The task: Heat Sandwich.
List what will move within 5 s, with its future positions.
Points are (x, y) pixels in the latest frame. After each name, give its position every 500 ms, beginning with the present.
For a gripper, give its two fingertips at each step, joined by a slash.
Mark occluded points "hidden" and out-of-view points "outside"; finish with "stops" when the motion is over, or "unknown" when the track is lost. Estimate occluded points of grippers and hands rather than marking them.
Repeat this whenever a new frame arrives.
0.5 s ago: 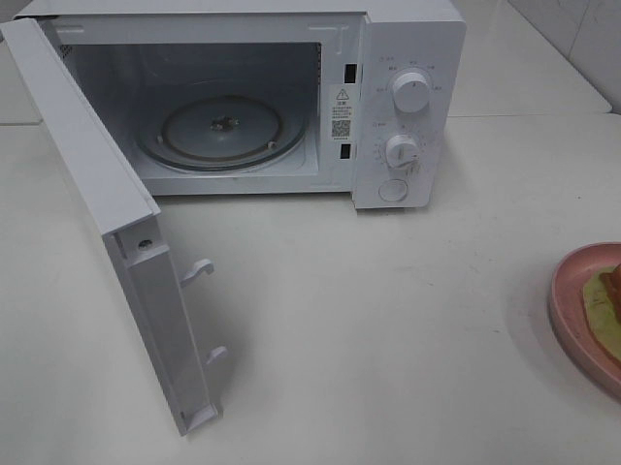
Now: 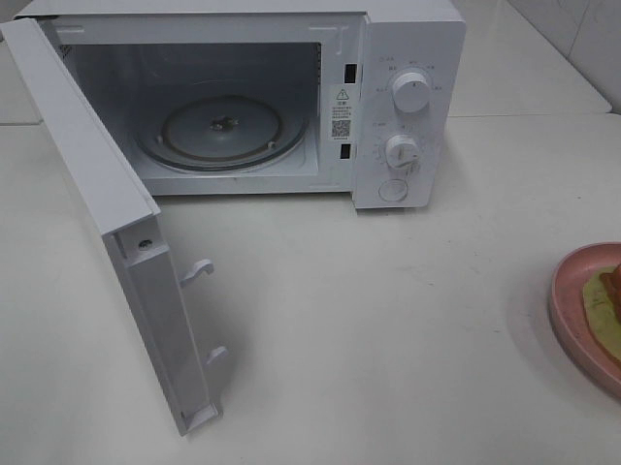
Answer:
white microwave door: (105, 201) (105, 201) (105, 201) (105, 201) (105, 201) (116, 196) (143, 182) (170, 168) (191, 150) (198, 132) (198, 124)
black robot gripper: outside outside outside outside outside outside outside outside (192, 144)/(217, 202) (250, 129)/(289, 174) (293, 121)/(336, 159)

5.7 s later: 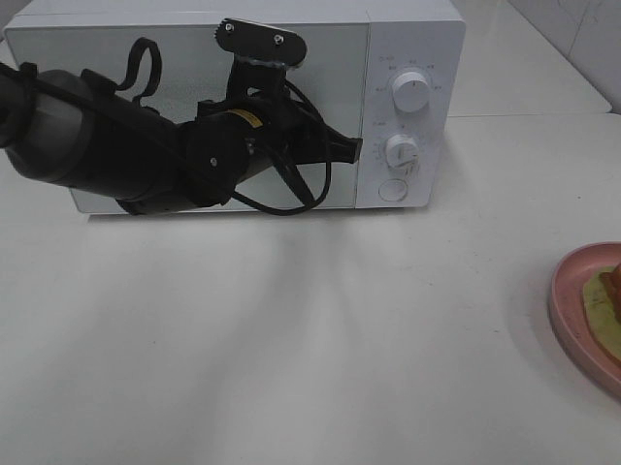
black robot gripper: (320, 119)/(361, 148) (342, 158)/(365, 188) (336, 192)/(344, 221) (219, 205)/(218, 228) (101, 219)/(92, 235) outside outside outside outside outside outside

